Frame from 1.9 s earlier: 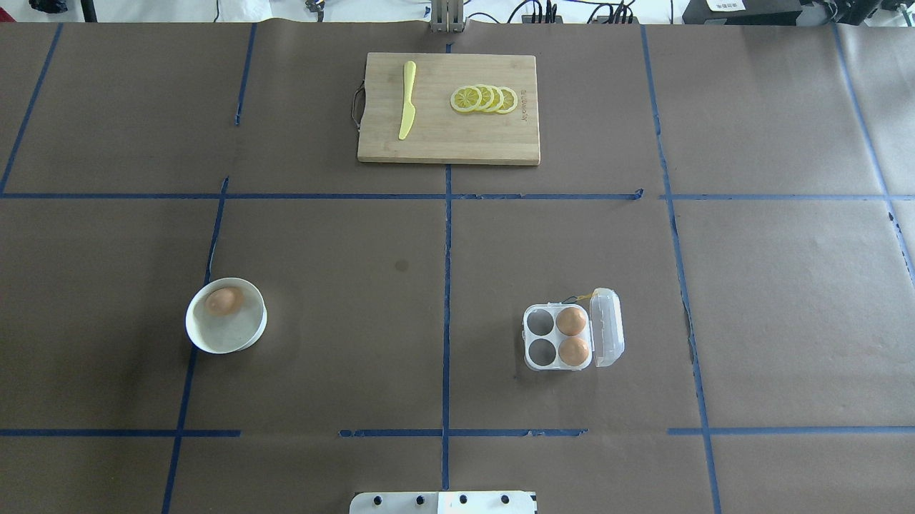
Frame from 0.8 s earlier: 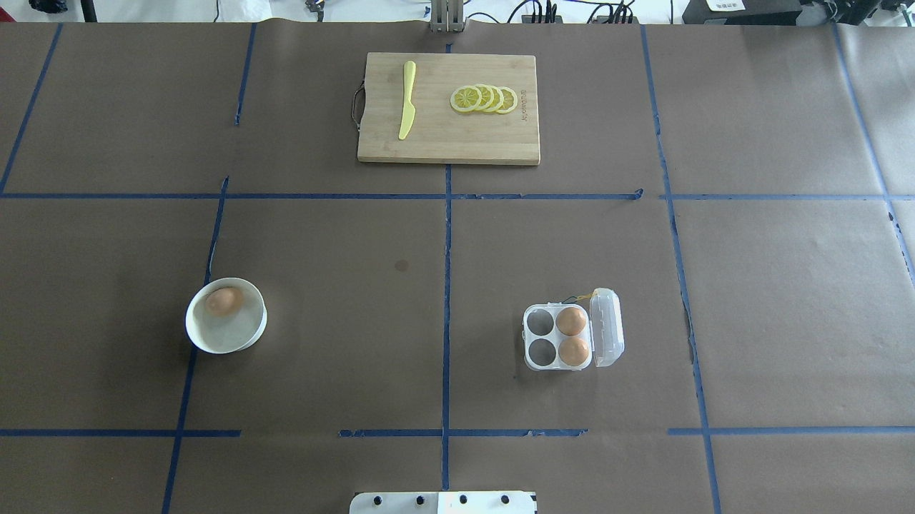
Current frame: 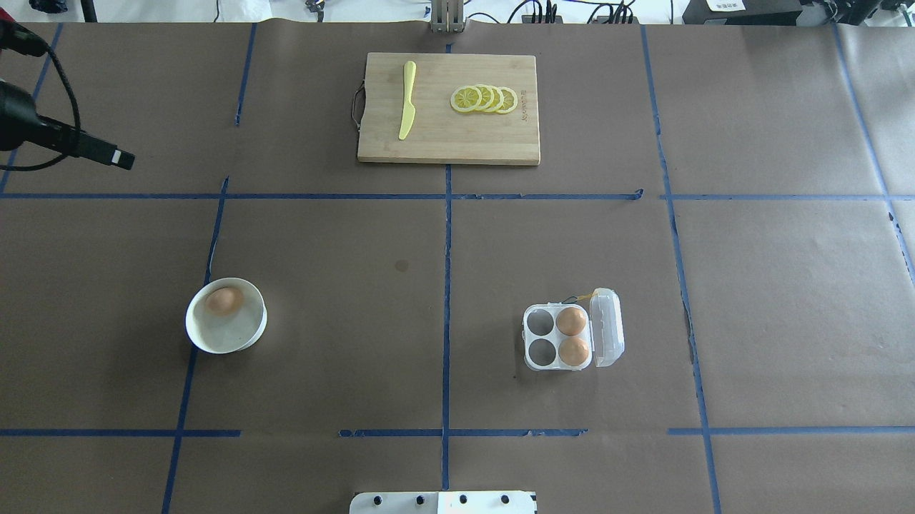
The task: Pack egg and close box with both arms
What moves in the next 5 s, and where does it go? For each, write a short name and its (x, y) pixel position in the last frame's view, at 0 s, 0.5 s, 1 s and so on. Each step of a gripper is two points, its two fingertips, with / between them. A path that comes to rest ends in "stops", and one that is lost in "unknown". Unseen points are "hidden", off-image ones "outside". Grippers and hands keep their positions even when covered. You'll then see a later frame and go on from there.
robot's left gripper: (90, 148)/(133, 164) (133, 231)/(183, 237) (171, 299)/(226, 295) (205, 305)/(256, 300) (207, 302)/(255, 297) (197, 307)/(244, 303) (201, 309)/(246, 306) (202, 310)/(246, 307) (210, 307)/(254, 304) stops

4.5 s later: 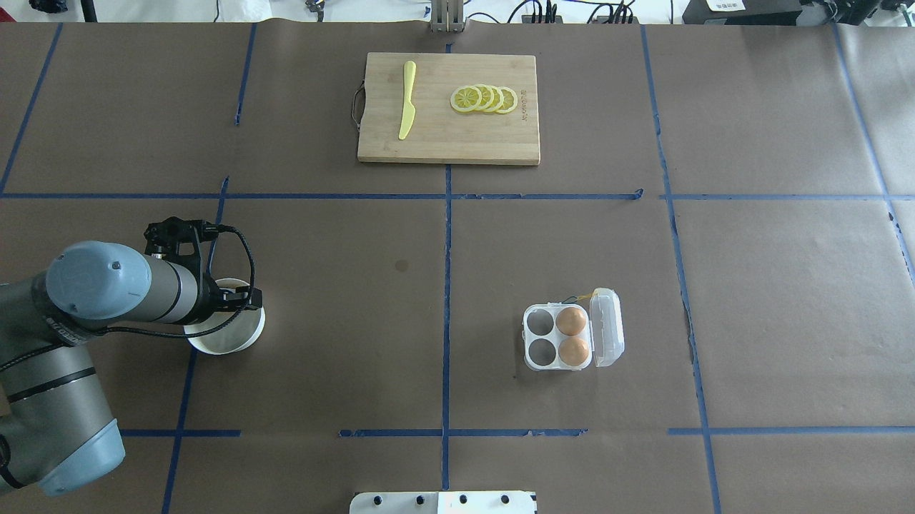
brown egg: hidden hidden hidden hidden hidden hidden (386, 271) (455, 290) (522, 313) (545, 324) (549, 334)
robot's left gripper: (211, 306)/(254, 303) (213, 305)/(251, 302) (212, 305)/(249, 302) (208, 304)/(245, 301) (197, 310)/(236, 308) (214, 301)/(254, 298) (335, 277)/(373, 271) (449, 296)/(484, 285) (509, 319)/(543, 307) (539, 328)/(573, 317) (538, 331)/(572, 320)

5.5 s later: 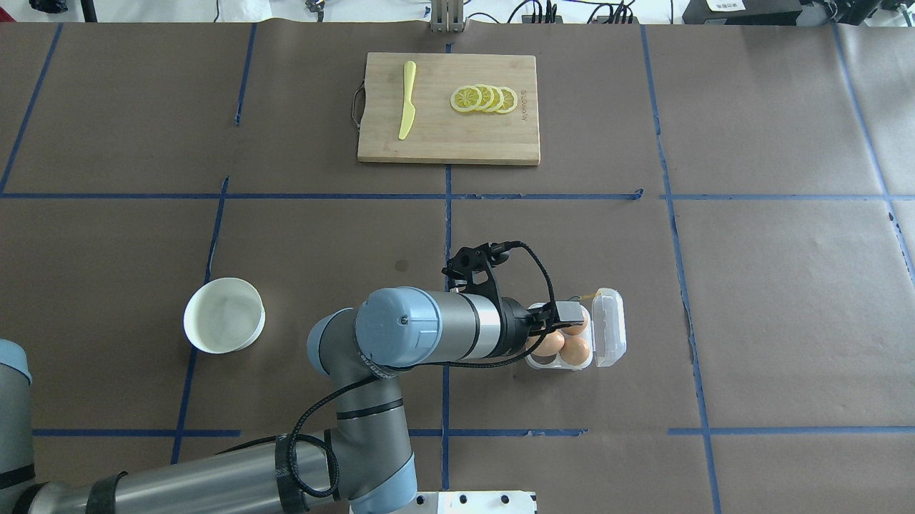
robot's left gripper: (528, 332)/(577, 318) (526, 303)/(577, 288) (475, 267)/(528, 255) (390, 215)/(445, 204) (336, 157)/(393, 151) (308, 141)/(364, 140) (288, 137)/(344, 138) (263, 128)/(318, 131) (224, 136)/(277, 141) (113, 121)/(166, 134) outside/(35, 116)
robot's right gripper: outside outside (904, 182)/outside (788, 203)/(826, 215) (711, 267)/(722, 271) (673, 309)/(673, 309) (617, 324)/(617, 324) (515, 310)/(515, 310) (460, 286)/(471, 287) (492, 226)/(544, 235) (634, 181)/(694, 171)

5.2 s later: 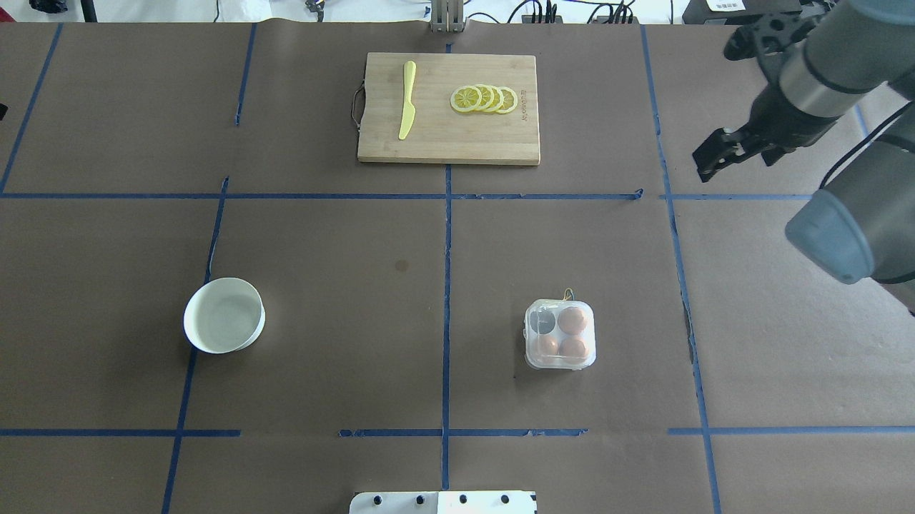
robot's right gripper: (707, 178)/(766, 163) outside outside outside outside outside outside outside outside outside outside

